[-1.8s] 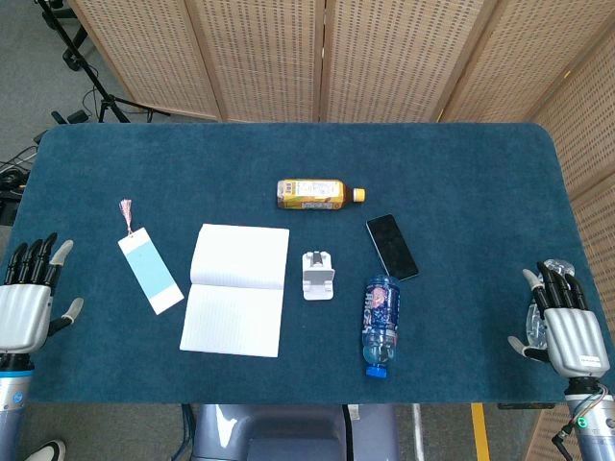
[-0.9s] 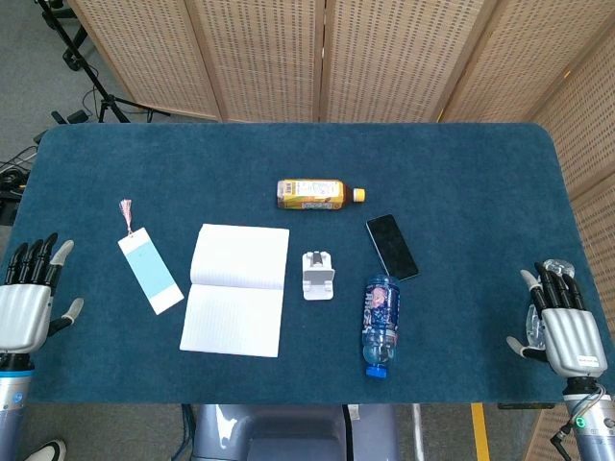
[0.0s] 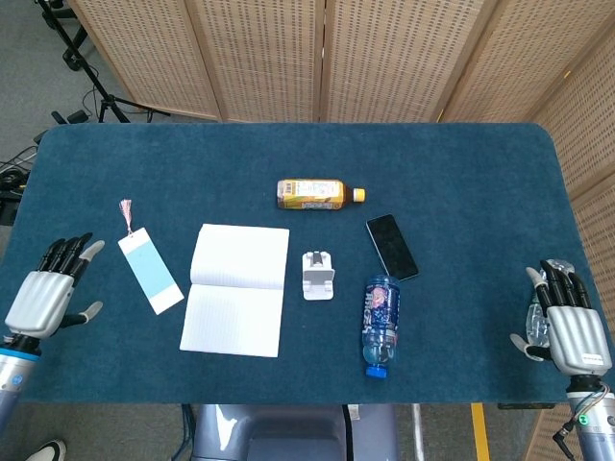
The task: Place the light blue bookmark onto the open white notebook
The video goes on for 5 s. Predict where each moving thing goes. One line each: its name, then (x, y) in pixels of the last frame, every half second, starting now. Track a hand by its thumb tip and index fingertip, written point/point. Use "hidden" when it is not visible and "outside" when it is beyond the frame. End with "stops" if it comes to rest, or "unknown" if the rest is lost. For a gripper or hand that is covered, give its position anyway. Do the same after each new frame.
left robot hand: (101, 303)/(103, 242) (105, 299)/(123, 250) (104, 292)/(129, 251) (110, 288)/(139, 252) (117, 285)/(149, 253) (125, 284)/(158, 254) (133, 290)/(167, 262) (134, 294)/(169, 267) stops

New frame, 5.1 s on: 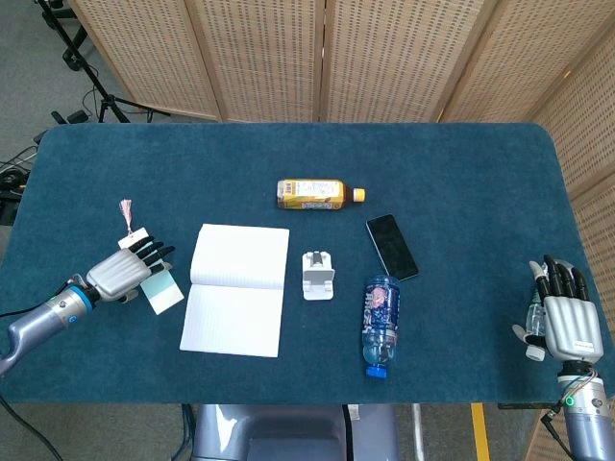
light blue bookmark with pink tassel: (150, 270) (150, 270) (150, 270) (150, 270) (150, 270) (150, 268) (148, 261) (145, 255) (149, 262) (158, 275) (167, 279)
left robot hand: (137, 293)/(171, 267) (138, 293)/(171, 268) (139, 293)/(172, 269) (141, 293)/(172, 269) (142, 293)/(173, 269) (142, 292)/(172, 269) (140, 285)/(170, 261) (138, 279)/(167, 254) (143, 284)/(172, 259) (152, 297)/(182, 270) (163, 301)/(190, 272)

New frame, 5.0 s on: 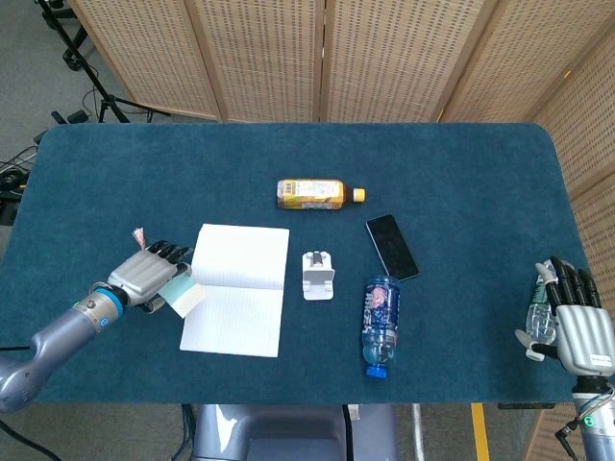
light blue bookmark with pink tassel: (167, 279) (190, 290) (202, 297) (209, 301) (214, 303) (219, 302) (221, 305) (214, 302) (219, 306) stops
left robot hand: (163, 301)/(190, 272) (187, 309)/(214, 281) (201, 317)/(227, 288) (209, 323)/(233, 295) (214, 326)/(238, 297) (223, 323)/(244, 293) (225, 326)/(245, 296) (220, 324)/(238, 292) (222, 330)/(239, 294) (220, 324)/(239, 285) (203, 313)/(227, 268)
right robot hand: (517, 331)/(537, 264) (522, 330)/(545, 262) (524, 329)/(549, 261) (527, 329)/(553, 262) (530, 329)/(555, 262) stops

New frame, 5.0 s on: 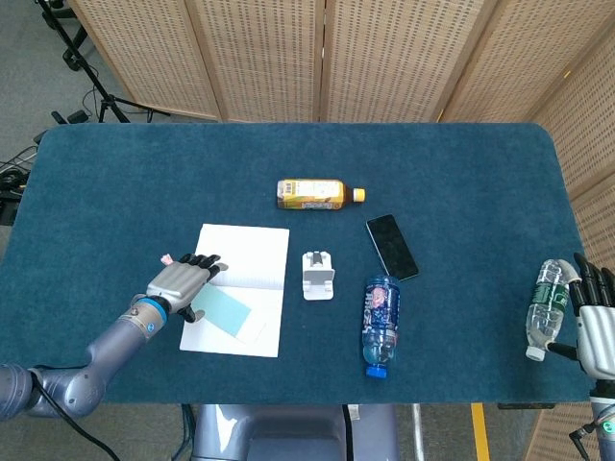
light blue bookmark with pink tassel: (219, 306) (219, 306) (219, 306) (219, 306) (222, 306) (234, 305) stops
left robot hand: (203, 313)/(227, 268) (189, 326)/(216, 297) (185, 340)/(213, 312) (196, 344)/(223, 318) (209, 345)/(235, 320) (223, 344)/(248, 317) (230, 341)/(252, 312) (234, 336)/(257, 307) (223, 328)/(250, 302) (218, 328)/(247, 307) (219, 333)/(242, 311)

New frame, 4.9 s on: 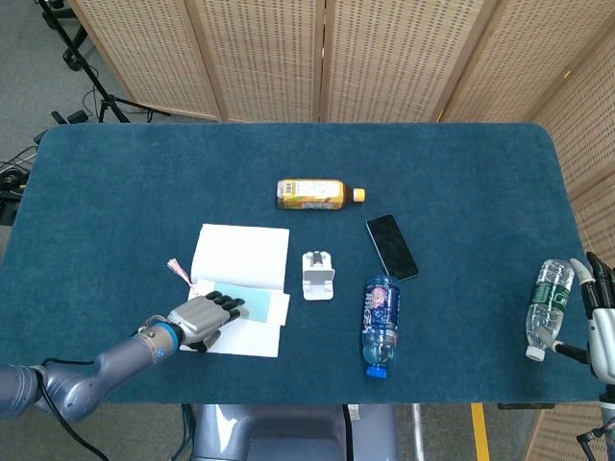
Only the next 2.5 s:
left robot hand: (219, 332)/(242, 311) (217, 336)/(240, 312) (220, 330)/(241, 308) (226, 311)/(255, 281) (161, 280)/(176, 216) (98, 306)/(96, 244)
right robot hand: (539, 328)/(571, 259) (538, 328)/(570, 259) (538, 328)/(569, 259) (539, 329)/(571, 260) (534, 330)/(562, 260) (527, 329)/(553, 261)

